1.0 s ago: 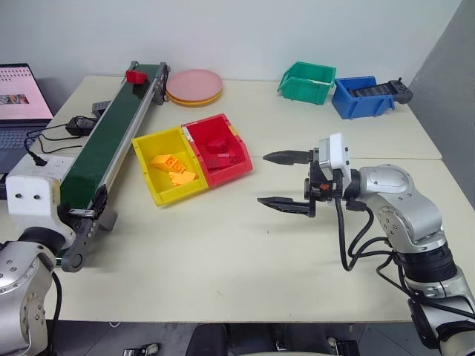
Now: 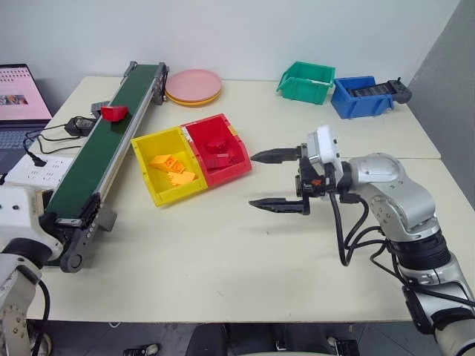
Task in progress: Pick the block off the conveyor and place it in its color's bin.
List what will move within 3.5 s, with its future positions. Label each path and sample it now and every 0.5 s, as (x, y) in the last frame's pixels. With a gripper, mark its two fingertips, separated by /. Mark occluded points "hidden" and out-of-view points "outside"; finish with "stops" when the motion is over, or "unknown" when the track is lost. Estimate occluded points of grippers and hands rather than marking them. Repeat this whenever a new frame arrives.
red block: (114, 113) (99, 140) (83, 167) (72, 187) (87, 168) (168, 139) (209, 135) (220, 154)
left gripper: (52, 191)/(98, 194) (48, 196)/(93, 198) (47, 200)/(89, 201) (49, 198)/(89, 198) (69, 169)/(104, 172) (158, 132)/(184, 138) (200, 122)/(220, 133) (202, 116)/(224, 131)
right gripper: (250, 158)/(249, 202) (249, 166)/(249, 210) (246, 174)/(248, 219) (245, 177)/(248, 223) (251, 171)/(253, 217) (281, 144)/(275, 185) (305, 145)/(290, 183) (307, 152)/(292, 191)

